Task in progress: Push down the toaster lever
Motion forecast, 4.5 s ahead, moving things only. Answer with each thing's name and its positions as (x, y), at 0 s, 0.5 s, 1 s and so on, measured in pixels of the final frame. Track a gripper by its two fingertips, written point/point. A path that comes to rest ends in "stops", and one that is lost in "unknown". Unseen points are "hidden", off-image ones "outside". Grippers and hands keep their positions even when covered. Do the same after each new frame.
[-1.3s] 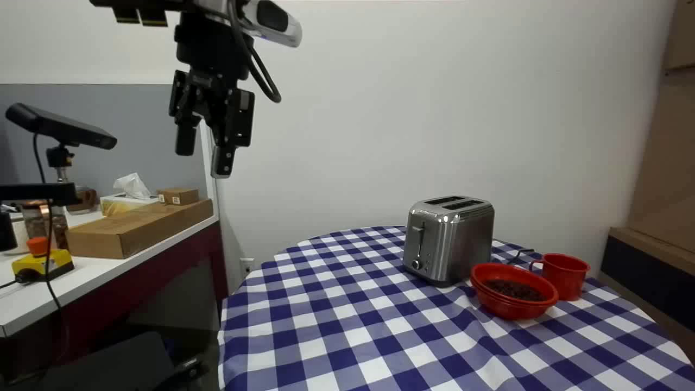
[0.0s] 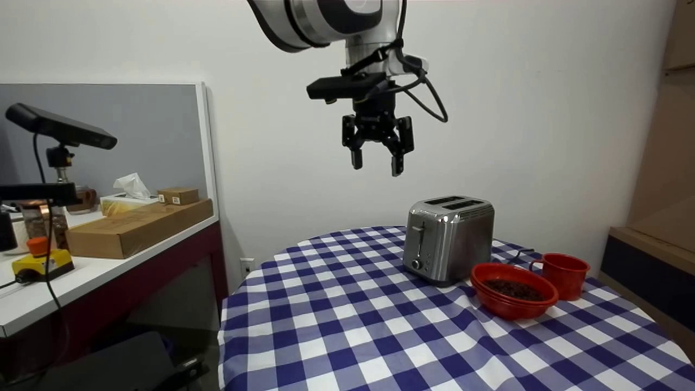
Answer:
toaster lever: (417, 228) (417, 228) (417, 228) (417, 228) (417, 228) (417, 233) (417, 242) (415, 248) stops
black robot gripper: (357, 168)/(396, 176) (380, 183)/(407, 188) (403, 198)/(417, 200) (422, 212)/(426, 212) (422, 218)/(426, 218) (419, 227)/(424, 227) (416, 240)/(420, 241) (414, 246)/(418, 247) (401, 245)/(412, 249) (372, 234)/(398, 244)

